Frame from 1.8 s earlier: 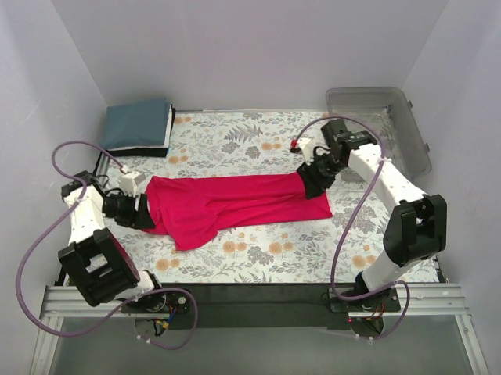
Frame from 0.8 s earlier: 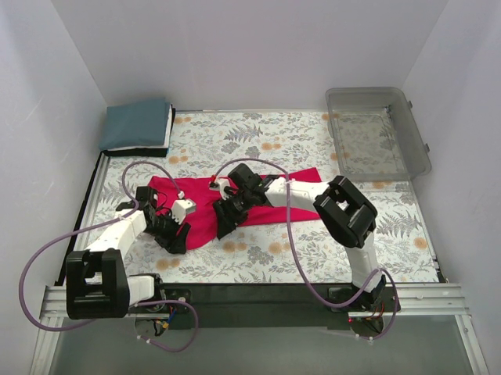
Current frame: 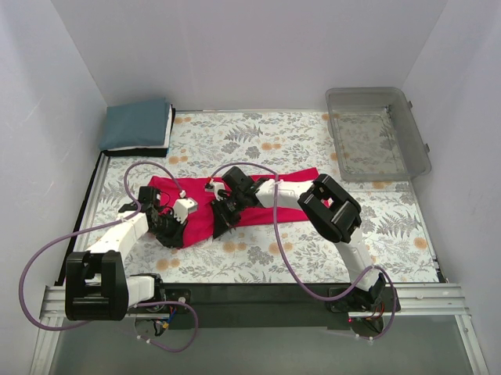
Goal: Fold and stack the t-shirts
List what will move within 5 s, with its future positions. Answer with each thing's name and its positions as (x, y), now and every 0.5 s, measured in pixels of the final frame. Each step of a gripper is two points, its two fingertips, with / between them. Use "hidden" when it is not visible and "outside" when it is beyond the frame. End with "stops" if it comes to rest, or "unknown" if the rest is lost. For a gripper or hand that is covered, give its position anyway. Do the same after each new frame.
red t-shirt: (229, 204) (232, 203) (233, 202) (233, 202) (233, 202) (233, 202) (233, 204) (240, 217) (243, 220) (245, 219) (250, 199)
robot's left gripper: (182, 245)/(183, 246) (182, 224)/(183, 225) (182, 182)/(183, 183) (183, 175)/(185, 175) (179, 207)/(180, 208) (176, 200)/(184, 203) (180, 207)/(184, 208) (201, 170)/(204, 171) (202, 157)/(207, 158) (207, 184)/(211, 184) (224, 161)/(229, 162)
robot's right gripper: (214, 236)/(215, 236) (212, 225)/(212, 225) (228, 184)/(230, 183) (242, 204)/(244, 203) (243, 206)/(246, 204) (270, 183)/(274, 180) (296, 196)/(298, 195) (289, 263)/(289, 261) (275, 242)/(276, 240) (271, 247)/(271, 245) (255, 200)/(257, 197)

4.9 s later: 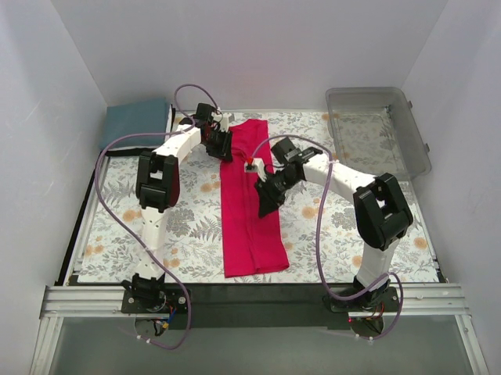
red t-shirt: (250, 199) (250, 198) (250, 198) (250, 198) (247, 199) (246, 195) (245, 185) (244, 175) stops
robot's left gripper: (226, 160)/(231, 160) (215, 167)/(222, 169) (209, 234)/(211, 253) (226, 264)/(219, 283) (232, 269)/(228, 283) (230, 275)/(230, 277) (228, 249)/(228, 251) (222, 195)/(222, 197) (219, 160)/(222, 171) (222, 187)/(226, 201) (225, 214)/(228, 229)
robot's right gripper: (259, 217)/(260, 214) (263, 169)/(268, 164) (285, 258)/(281, 239) (287, 272)/(281, 259) (284, 267)/(282, 261) (284, 265)/(284, 265) (280, 246)/(280, 246) (274, 194)/(274, 194) (268, 171)/(267, 159) (271, 187)/(270, 176) (273, 222)/(271, 212)

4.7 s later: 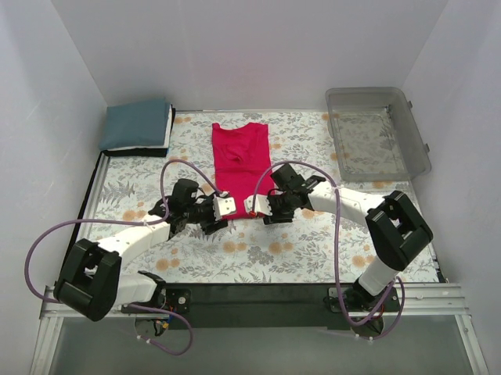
red t-shirt: (244, 172) (244, 172) (241, 176) (243, 196) (244, 208) (242, 204) (244, 230) (242, 231) (237, 220) (233, 212) (233, 211)
robot's left gripper: (225, 210)/(228, 225) (225, 215)/(227, 226) (225, 218)/(225, 220) (219, 230)/(219, 232) (214, 185)/(214, 186) (215, 177)/(215, 178) (218, 211)/(218, 213) (217, 203)/(217, 204) (212, 190)/(213, 191) (205, 180)/(208, 182) (207, 171)/(218, 175)
robot's right gripper: (274, 222)/(271, 211) (271, 215)/(270, 212) (273, 215)/(273, 215) (274, 229)/(274, 229) (269, 187)/(269, 187) (264, 179)/(264, 179) (267, 209)/(267, 209) (266, 199)/(266, 199) (260, 190)/(260, 190) (258, 185)/(261, 177) (251, 165)/(260, 157)

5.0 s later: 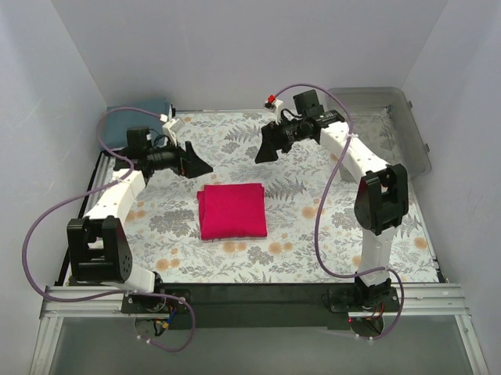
red t-shirt: (233, 211) (233, 211) (233, 201) stops
robot's left gripper: (201, 163)/(213, 168) (217, 192)/(223, 188) (220, 192)/(228, 181) (227, 205)/(234, 195) (217, 215)/(223, 199) (213, 175)/(218, 166) (212, 182)/(217, 170) (147, 144)/(163, 137) (146, 176)/(162, 160) (148, 182)/(163, 165) (162, 204)/(173, 184)
robot's right gripper: (255, 162)/(265, 152) (243, 193)/(252, 194) (246, 183)/(255, 185) (241, 197)/(249, 198) (247, 210)/(255, 216) (232, 192)/(239, 193) (232, 210)/(237, 212) (217, 181)/(223, 175) (205, 229)/(208, 220) (211, 230)/(214, 220) (213, 224)/(213, 224)

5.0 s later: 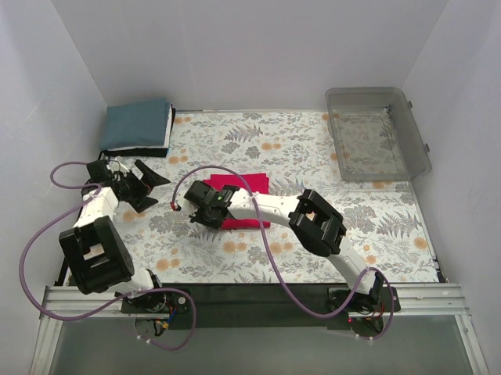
red t-shirt: (237, 202) (238, 202) (238, 202) (237, 202) (237, 201) (233, 198) (214, 181) (191, 143) (178, 120) (177, 115) (173, 106)
robot's left gripper: (157, 200)/(170, 180) (195, 209)/(204, 190) (206, 206)/(215, 187) (211, 198)/(220, 182) (214, 192)/(220, 182) (214, 185)/(215, 184) (192, 156)/(194, 156) (181, 119)/(182, 119) (170, 90)/(172, 90) (169, 88)/(171, 88) (163, 73)/(165, 74)
robot's right gripper: (213, 224)/(213, 224) (212, 216)/(212, 216) (211, 216)/(211, 216) (212, 214)/(212, 214) (212, 211)/(212, 211) (209, 209)/(215, 200) (229, 191)/(243, 173) (234, 195)/(248, 177) stops

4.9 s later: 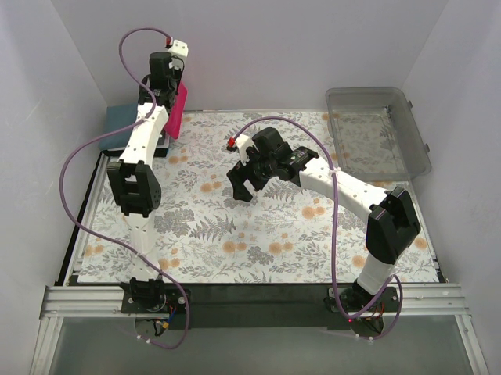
red t-shirt: (173, 108) (173, 98) (169, 109) (163, 112) (155, 114) (150, 117) (145, 118) (141, 120) (137, 120) stops
robot's left gripper: (166, 80)/(168, 81) (164, 71)/(166, 72) (164, 88)/(166, 89) (154, 88)/(156, 89) (142, 87)/(144, 88) (131, 93)/(133, 94) (122, 96)/(124, 97) (101, 92)/(116, 98) (87, 98)/(105, 97) (117, 121)/(122, 120) (115, 139)/(120, 137)
robot's right gripper: (234, 196)/(248, 179) (234, 196)/(248, 179) (234, 196)/(248, 179) (234, 198)/(248, 181) (234, 199)/(248, 182) (234, 201)/(248, 184) (233, 204)/(247, 188) (235, 202)/(248, 186) (252, 188)/(268, 172) (266, 186)/(282, 172) (266, 187)/(282, 173)

